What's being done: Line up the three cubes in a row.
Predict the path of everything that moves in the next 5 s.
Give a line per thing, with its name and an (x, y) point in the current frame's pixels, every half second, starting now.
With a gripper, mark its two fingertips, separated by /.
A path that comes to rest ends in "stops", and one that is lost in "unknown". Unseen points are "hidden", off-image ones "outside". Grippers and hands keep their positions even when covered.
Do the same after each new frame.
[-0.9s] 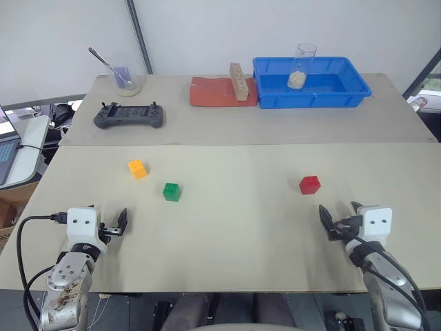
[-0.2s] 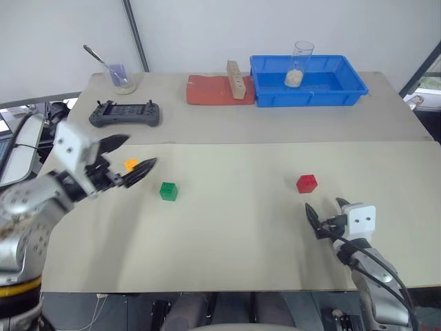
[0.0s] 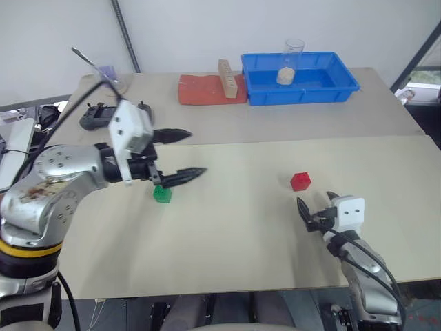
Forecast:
red cube: (300, 181) (292, 179) (290, 179) (286, 181) (257, 189) (249, 209) (266, 207) (271, 206) (273, 206) (280, 208) (279, 207)
green cube: (163, 194) (161, 194) (159, 194) (159, 194) (156, 195) (157, 194) (158, 194) (158, 194) (160, 193) (170, 191) (185, 195)
yellow cube: hidden hidden hidden hidden (116, 174) (120, 172) (122, 171) (122, 172) (124, 171) (133, 167) (132, 168)
left gripper: (192, 134)/(208, 169) (220, 150)/(226, 188) (217, 152)/(223, 189) (217, 152)/(223, 189) (202, 173)/(206, 212) (191, 197)/(197, 237) (195, 199)/(201, 238) (198, 203)/(203, 243) (175, 201)/(191, 231) (146, 194)/(174, 205) (168, 195)/(188, 206)
right gripper: (297, 197)/(327, 192) (269, 178)/(298, 174) (276, 182)/(303, 174) (277, 184)/(295, 175) (252, 196)/(260, 180) (247, 217)/(246, 200) (265, 215)/(263, 199) (277, 221)/(274, 197) (282, 214)/(278, 184) (252, 194)/(251, 159) (256, 202)/(254, 167)

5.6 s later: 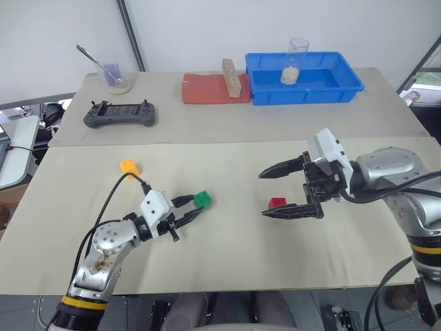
green cube: (203, 201) (239, 214) (249, 210) (252, 208) (252, 207) (251, 207) stops
yellow cube: (130, 169) (128, 170) (128, 169) (129, 169) (128, 169) (127, 169) (126, 169) (125, 168) (142, 163) (181, 184) (220, 204)
left gripper: (196, 197)/(205, 208) (235, 205)/(239, 220) (245, 201)/(248, 215) (238, 197)/(243, 210) (187, 188)/(202, 194) (136, 179)/(161, 177) (110, 172)/(138, 169) (115, 169)/(134, 167) (136, 164)/(149, 164) (176, 180)/(185, 188) (217, 197)/(220, 212)
right gripper: (261, 212)/(258, 177) (276, 223)/(273, 187) (279, 223)/(279, 187) (273, 219)/(274, 183) (245, 202)/(249, 164) (218, 186)/(223, 146) (202, 175)/(209, 135) (204, 176)/(212, 137) (214, 179)/(222, 141) (237, 196)/(242, 159) (260, 214)/(262, 177)

